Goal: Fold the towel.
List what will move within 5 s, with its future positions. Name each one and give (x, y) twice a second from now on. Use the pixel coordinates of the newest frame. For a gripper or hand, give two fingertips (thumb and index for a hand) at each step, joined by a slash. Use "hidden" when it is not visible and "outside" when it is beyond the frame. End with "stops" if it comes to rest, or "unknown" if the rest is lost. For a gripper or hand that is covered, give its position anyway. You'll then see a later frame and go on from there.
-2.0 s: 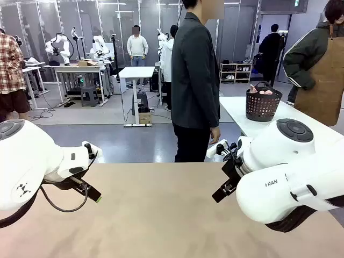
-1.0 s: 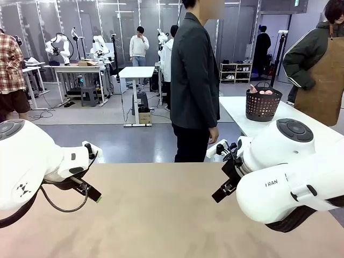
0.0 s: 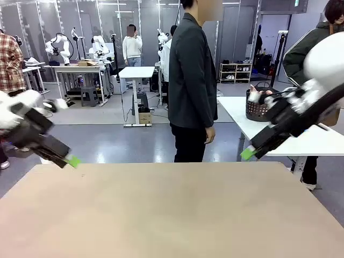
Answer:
black perforated basket: (263, 103) (263, 103) (263, 103) (252, 107) (239, 111) (224, 116) (214, 135) (222, 159) (231, 170) stops
pink towel: (262, 101) (262, 101) (262, 101) (251, 104) (236, 108) (221, 114) (211, 129) (220, 149) (225, 145) (220, 112) (215, 80)
hand on the left: (212, 140)/(206, 144) (212, 139)/(205, 143) (242, 106)/(242, 112) (237, 102)/(240, 110) (224, 106)/(228, 116) (206, 110)/(211, 123) (188, 117)/(187, 133) (196, 130)/(189, 147) (202, 126)/(194, 142) (196, 98)/(194, 110) (190, 70)/(194, 78)
robot's left gripper: (77, 166)/(66, 165) outside outside outside stops
robot's right gripper: (256, 159)/(244, 158) (302, 174)/(305, 155) (321, 173)/(329, 153) (333, 177)/(343, 158) stops

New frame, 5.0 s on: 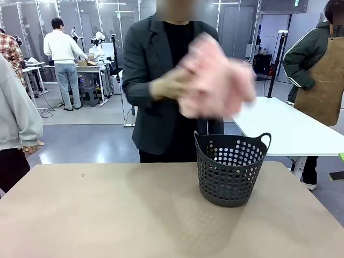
black perforated basket: (231, 170) (231, 170) (231, 170) (231, 170) (231, 170) (231, 170) (231, 170) (231, 170) (236, 171) stops
pink towel: (215, 80) (160, 138) (131, 172) (140, 168) (150, 165) (154, 162) (160, 146) (149, 152) (141, 159) (139, 165) (142, 166)
hand on the left: (190, 70)/(194, 78) (149, 116)/(147, 123) (128, 138)/(123, 145) (138, 125)/(133, 131) (147, 112)/(144, 117) (157, 112)/(154, 118) (149, 126)/(144, 134) (97, 112)/(91, 121) (70, 128)/(77, 141) (63, 135)/(73, 145) (68, 132)/(76, 143)
hand on the right: outside outside (153, 140)/(161, 154) (159, 122)/(160, 130) (164, 104)/(159, 107) (168, 96)/(163, 103) (177, 75)/(173, 82) (182, 118)/(185, 124) (190, 128)/(187, 144) (190, 135)/(190, 147) (196, 136)/(196, 147)
robot's right gripper: (332, 178)/(342, 159) (332, 178)/(342, 159) (332, 178)/(342, 159) (332, 178)/(342, 159) (332, 178)/(342, 159) (332, 178)/(342, 159) (332, 178)/(342, 159) (332, 178)/(342, 159) (332, 178)/(342, 159) (332, 178)/(342, 159) outside

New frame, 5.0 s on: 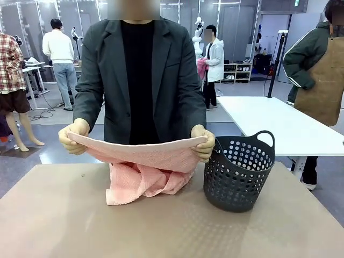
black perforated basket: (238, 173) (239, 172) (240, 172) stops
hand on the left: (68, 132)/(76, 143) (72, 129)/(78, 141) (85, 137)/(82, 142) (83, 134)/(83, 141) (76, 129)/(81, 139) (73, 129)/(78, 138) (74, 129)/(78, 139) (73, 129)/(77, 139) (70, 125)/(74, 136) (68, 124)/(72, 133) (68, 124)/(71, 132)
hand on the right: (196, 136)/(196, 147) (197, 136)/(197, 146) (198, 137)/(196, 146) (202, 138)/(200, 147) (206, 136)/(204, 146) (206, 136)/(203, 148) (206, 136)/(203, 147) (205, 132)/(201, 143) (204, 127)/(202, 137) (204, 125)/(201, 135) (204, 124)/(202, 134)
robot's left gripper: outside outside outside outside outside (54, 127)/(71, 100) (78, 133)/(91, 108) (91, 145)/(101, 122) (94, 154)/(102, 133) (97, 147)/(98, 144) (98, 148)/(99, 143)
robot's right gripper: outside (338, 89)/outside (301, 89)/(303, 108) (306, 88)/(310, 107) (263, 66)/(271, 99) (201, 87)/(211, 119) (192, 108)/(198, 136) (187, 125)/(189, 150) (179, 129)/(182, 154) (178, 140)/(179, 145) (178, 142)/(178, 144)

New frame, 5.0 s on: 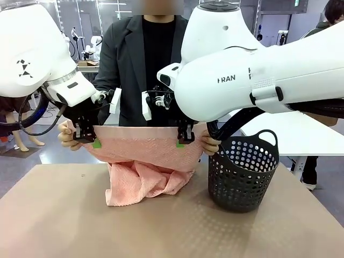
pink towel: (142, 160) (142, 161) (142, 161) (142, 161) (142, 161) (143, 161) (142, 157) (144, 158) (148, 155) (152, 151) (151, 154)
hand on the left: (68, 124)/(71, 132) (68, 124)/(71, 132) (68, 124)/(72, 133) (75, 143)/(77, 155) (97, 180)/(89, 186) (114, 179)/(110, 190) (125, 142)/(121, 153) (134, 130)/(130, 138) (131, 114)/(128, 122) (126, 96)/(122, 104) (118, 100)/(114, 109)
hand on the right: (204, 124)/(202, 134) (203, 124)/(202, 134) (203, 125)/(202, 135) (201, 142)/(197, 156) (195, 167)/(190, 179) (182, 170)/(183, 179) outside outside outside (177, 123)/(172, 127) outside

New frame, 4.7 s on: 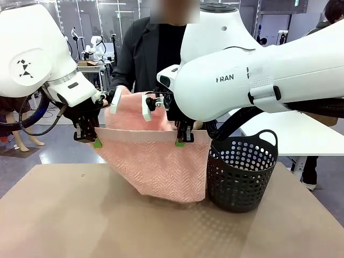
pink towel: (154, 149) (149, 157) (144, 163) (146, 159) (147, 154) (144, 128) (140, 124) (137, 145) (138, 161) stops
hand on the left: (124, 88)/(119, 97) (113, 108)/(110, 117) (111, 118)/(106, 125) (134, 114)/(127, 120) (121, 110)/(118, 119) (107, 52)/(108, 58) (100, 42)/(101, 49) (86, 82)/(83, 91) (71, 121)/(67, 129) (70, 121)/(73, 127) (71, 122)/(73, 127)
hand on the right: (177, 123)/(172, 127) outside outside (150, 90)/(144, 95) (180, 95)/(177, 101) outside outside outside (199, 124)/(202, 133) (198, 124)/(199, 134) (197, 124)/(198, 132)

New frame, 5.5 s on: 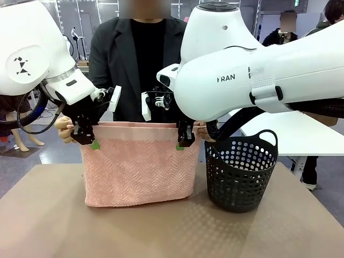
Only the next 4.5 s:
pink towel: (139, 162) (141, 161) (141, 161) (141, 158) (140, 156) stops
hand on the left: (73, 122)/(74, 127) (74, 117)/(77, 125) (75, 116)/(78, 125) (74, 111)/(77, 119) (74, 108)/(76, 115) (76, 108)/(74, 115) (78, 108)/(74, 114) (78, 108)/(74, 114) (79, 119)/(73, 129) (78, 155)/(79, 170)
hand on the right: (195, 124)/(198, 131) (198, 119)/(199, 127) (200, 118)/(199, 127) (202, 115)/(203, 121) (202, 112)/(203, 119) (202, 112)/(201, 119) (202, 111)/(200, 118) (201, 110)/(200, 118) (196, 110)/(202, 120) outside
robot's left gripper: (93, 151)/(100, 131) (91, 147)/(98, 128) (83, 125)/(90, 101) (88, 118)/(94, 97) (97, 124)/(104, 107) (102, 127)/(103, 124) (101, 130)/(102, 129) stops
robot's right gripper: (178, 132)/(180, 153) (178, 127)/(181, 150) (183, 99)/(185, 125) (177, 95)/(179, 119) (174, 104)/(177, 124) (179, 127)/(180, 132) (180, 131)/(180, 131) stops

